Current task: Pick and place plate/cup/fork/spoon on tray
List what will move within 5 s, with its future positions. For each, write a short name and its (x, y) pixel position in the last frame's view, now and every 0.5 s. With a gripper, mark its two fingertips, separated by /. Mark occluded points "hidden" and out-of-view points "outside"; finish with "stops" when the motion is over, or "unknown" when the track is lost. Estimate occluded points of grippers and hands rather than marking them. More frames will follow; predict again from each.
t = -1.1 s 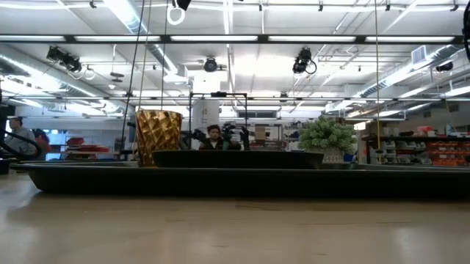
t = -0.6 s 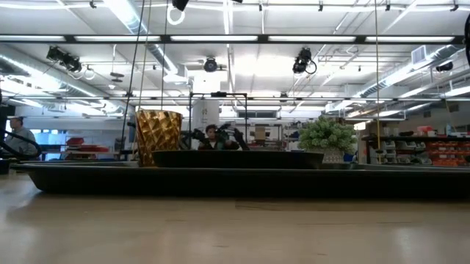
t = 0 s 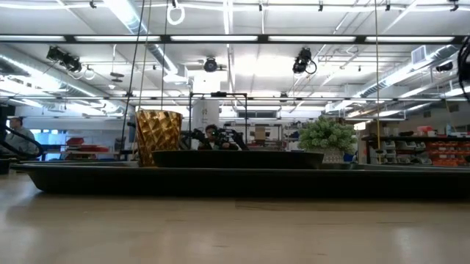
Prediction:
robot's left gripper: outside outside outside (95, 59)/(100, 36) (90, 65)/(93, 43) (87, 70)/(89, 50) (108, 13)/outside (182, 12)/outside (151, 20)/outside (111, 40)/(106, 22) (118, 40)/(112, 21)
robot's right gripper: outside outside outside (384, 6)/(374, 27) (367, 52)/(366, 60) (368, 30)/(368, 31) (361, 56)/(361, 56) (365, 50)/(365, 51) (368, 67)/(368, 68) (359, 77)/(359, 78) (357, 79)/(357, 79)

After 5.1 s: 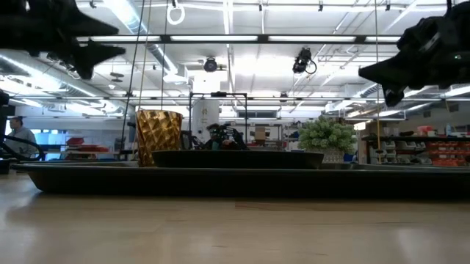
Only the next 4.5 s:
robot's left gripper: (125, 51)/(119, 33) (130, 68)/(124, 51) (119, 33)/(101, 14) (119, 40)/(102, 27) (122, 69)/(109, 60) (123, 64)/(110, 53) (116, 57)/(99, 45) stops
robot's right gripper: (360, 73)/(360, 74) (366, 69)/(366, 70) (372, 57)/(371, 58) (373, 66)/(373, 66) stops

